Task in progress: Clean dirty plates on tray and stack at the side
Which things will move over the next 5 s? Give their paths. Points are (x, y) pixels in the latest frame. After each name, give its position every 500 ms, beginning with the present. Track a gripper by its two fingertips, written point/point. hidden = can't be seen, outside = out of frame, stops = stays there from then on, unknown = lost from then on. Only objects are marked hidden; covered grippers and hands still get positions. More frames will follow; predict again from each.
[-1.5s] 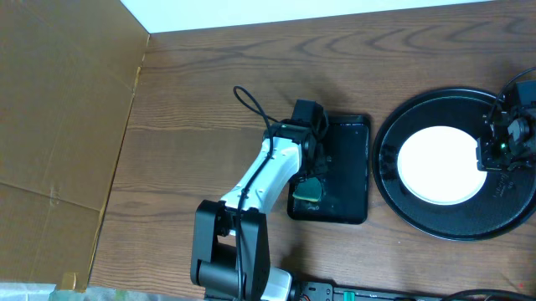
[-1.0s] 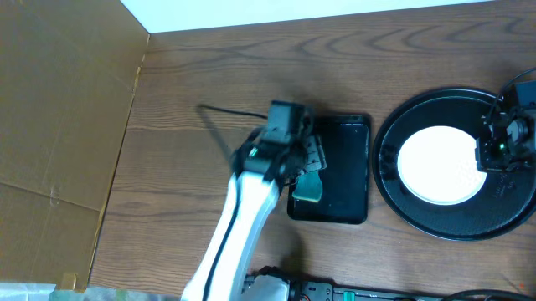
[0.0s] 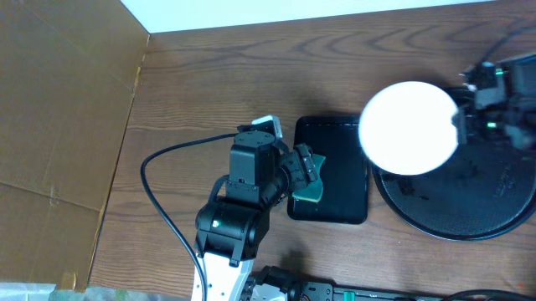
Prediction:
white plate: (409, 128) (378, 124) (348, 121) (324, 117) (328, 114) (328, 108) (324, 106) (328, 107) (341, 114) hidden hidden
right gripper: (452, 120)/(456, 125) (411, 117)/(415, 124) (370, 115)/(375, 122) (337, 113)/(343, 120) (338, 111)/(344, 118) (340, 107)/(346, 114) (338, 109)/(343, 115) (342, 108)/(347, 115) (358, 107)/(363, 115) outside outside

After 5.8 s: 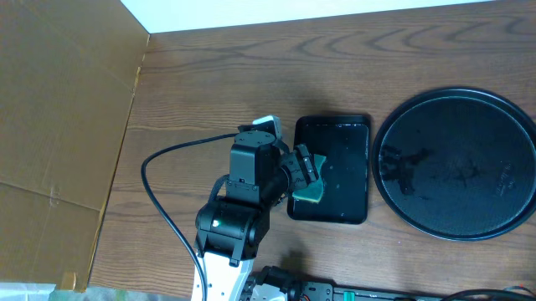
right gripper: outside outside outside outside outside outside outside outside outside (491, 180)/(495, 182) (492, 201)/(508, 201)

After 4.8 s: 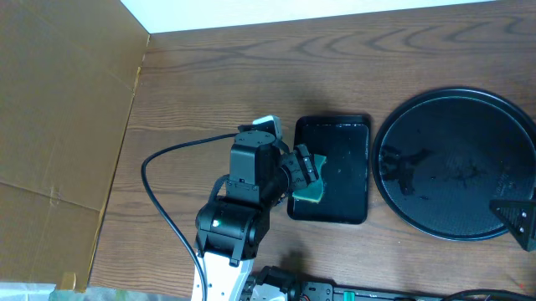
left gripper: (265, 157)/(301, 150) (265, 157)/(301, 150) (265, 157)/(301, 150) (265, 157)/(301, 150) (265, 157)/(301, 150) (262, 162)/(297, 155) (259, 167)/(292, 160) (255, 172)/(287, 165) stops
right gripper: (490, 203)/(494, 207) (496, 198)/(528, 192) (504, 186)/(534, 189) (507, 180)/(534, 188) stops

